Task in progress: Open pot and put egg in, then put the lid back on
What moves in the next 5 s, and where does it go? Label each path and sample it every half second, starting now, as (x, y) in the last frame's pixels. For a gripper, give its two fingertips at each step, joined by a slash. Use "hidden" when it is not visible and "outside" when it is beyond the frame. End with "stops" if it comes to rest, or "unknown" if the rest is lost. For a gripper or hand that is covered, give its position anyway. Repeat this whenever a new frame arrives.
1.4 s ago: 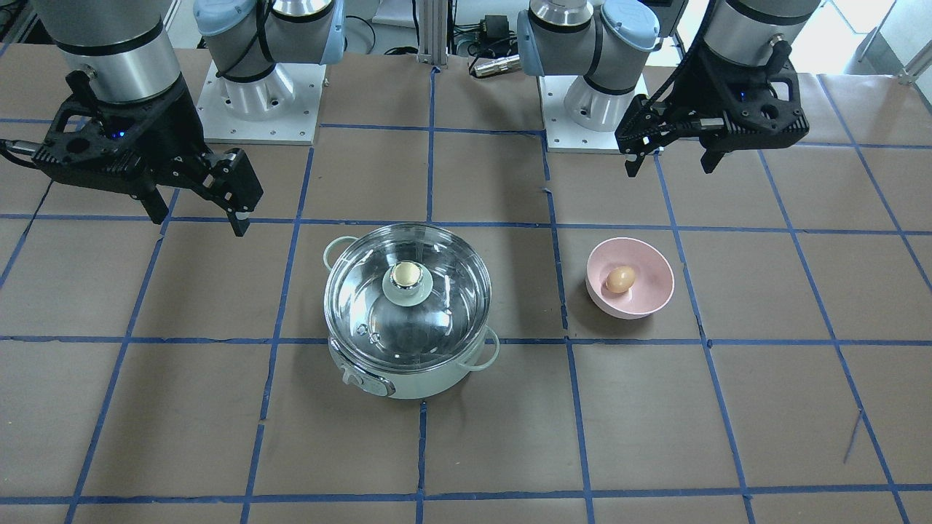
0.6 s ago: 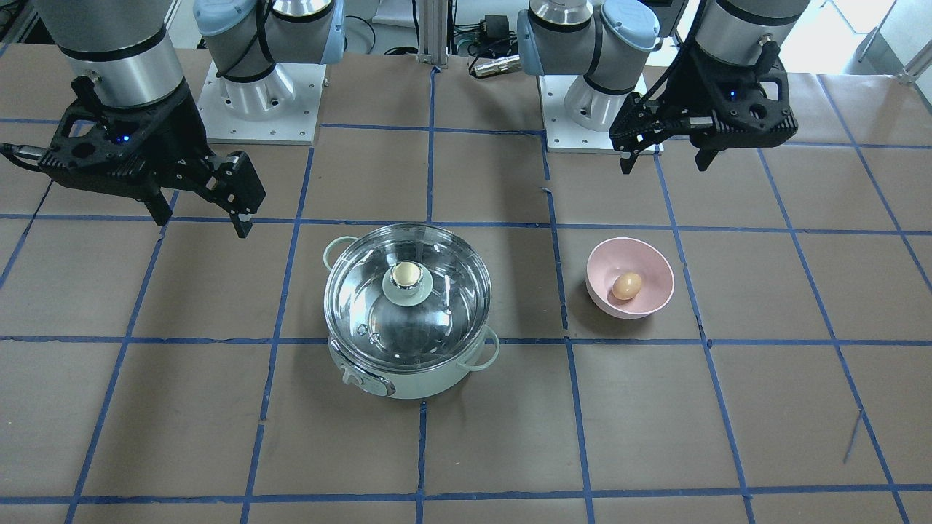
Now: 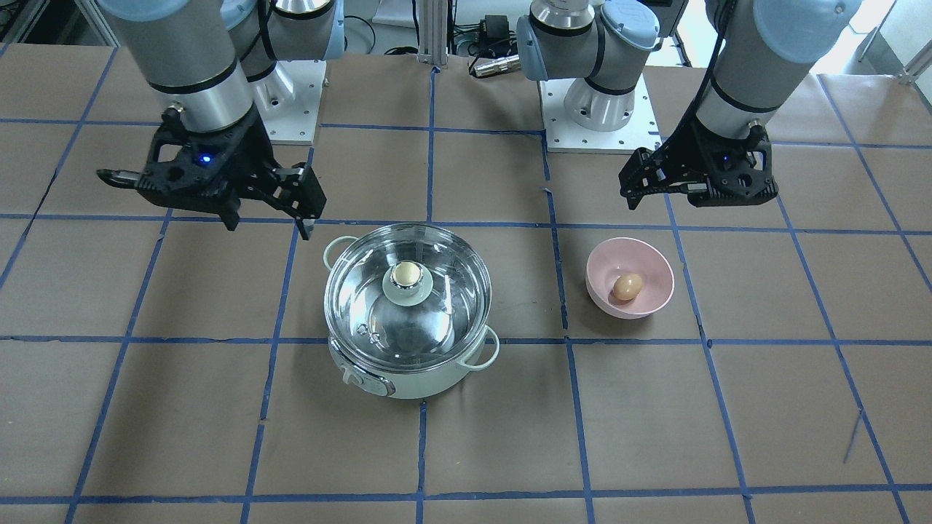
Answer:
glass pot lid: (406, 295) (406, 295) (406, 295) (406, 295) (406, 295) (406, 296) (361, 300) (317, 305) (268, 308) (215, 310) (165, 311)
robot's left gripper: (691, 196)/(630, 199) (677, 239)/(621, 237) (662, 276)/(610, 267) (660, 290)/(609, 276) (651, 287)/(603, 269) (645, 286)/(600, 263) (642, 287)/(598, 263) (641, 289)/(597, 266) (641, 298)/(598, 276) stops
robot's right gripper: (307, 241)/(239, 231) (397, 257)/(334, 247) (428, 276)/(367, 269) (435, 281)/(375, 282) (426, 284)/(381, 286) (421, 289)/(387, 291) (416, 289)/(382, 291) (360, 293)/(323, 293) (257, 298)/(216, 297) (193, 301)/(151, 301) (167, 301)/(126, 302)

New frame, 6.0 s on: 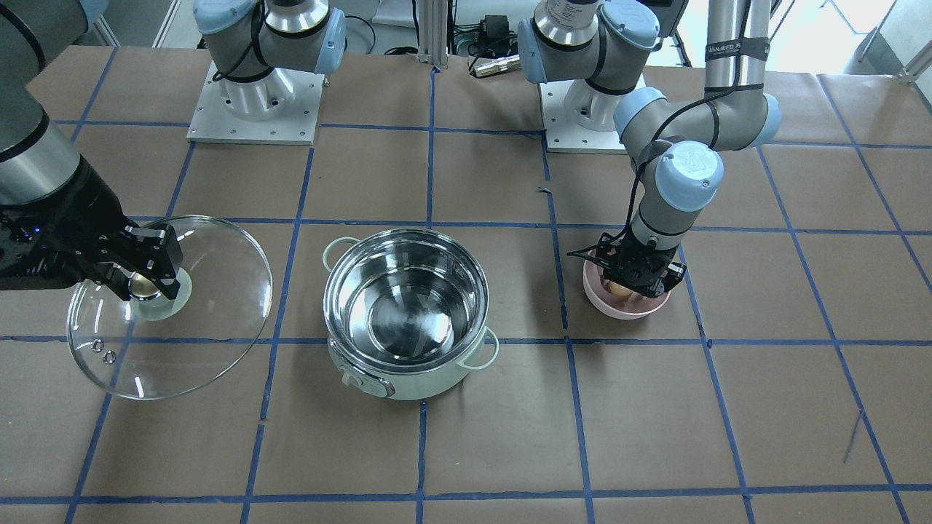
brown egg: (619, 287) (620, 288) (621, 287) (623, 283) (624, 279) (621, 275) (605, 274) (539, 283) (472, 291) (444, 299) (444, 306)
robot's left gripper: (643, 292)/(607, 276) (635, 291)/(612, 281) (635, 291)/(611, 280) (637, 291)/(613, 280) (639, 280)/(615, 270) (640, 276)/(614, 267) (618, 274)/(588, 266) (540, 280)/(508, 276) (473, 286)/(441, 285) (462, 290)/(432, 289) (453, 294)/(423, 293)

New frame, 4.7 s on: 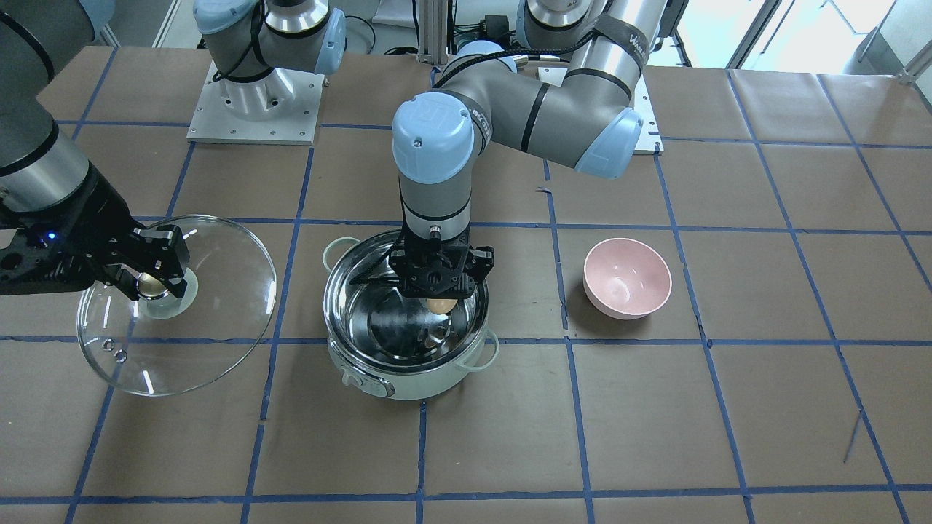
glass pot lid: (178, 306) (178, 306) (228, 298) (284, 290) (341, 282) (367, 283) (388, 286) (408, 288) (406, 289) stops
brown egg: (440, 301) (448, 309) (451, 310) (453, 311) stops
robot's left gripper: (459, 293)/(429, 292) (457, 291)/(419, 290) (548, 274)/(481, 276) (666, 196)/(598, 201) (682, 164)/(613, 169) (690, 162)/(620, 168) stops
robot's right gripper: (178, 295)/(139, 297) (178, 295)/(139, 297) (184, 289)/(144, 290) (272, 272)/(234, 271) (383, 274)/(347, 273) (411, 279)/(377, 278) (423, 275)/(389, 275) (420, 276)/(386, 276) (417, 277)/(383, 276) stops

